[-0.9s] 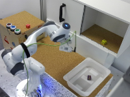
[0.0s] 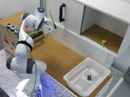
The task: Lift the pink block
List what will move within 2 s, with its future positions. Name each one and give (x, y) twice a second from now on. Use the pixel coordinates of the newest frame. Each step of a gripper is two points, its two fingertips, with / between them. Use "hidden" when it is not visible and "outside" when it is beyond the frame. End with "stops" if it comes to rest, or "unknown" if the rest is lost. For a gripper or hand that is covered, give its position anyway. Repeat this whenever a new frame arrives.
gripper: (41, 28)/(34, 31) (35, 23)/(30, 27) (35, 21)/(30, 25) (35, 22)/(30, 25) (33, 23)/(28, 26)

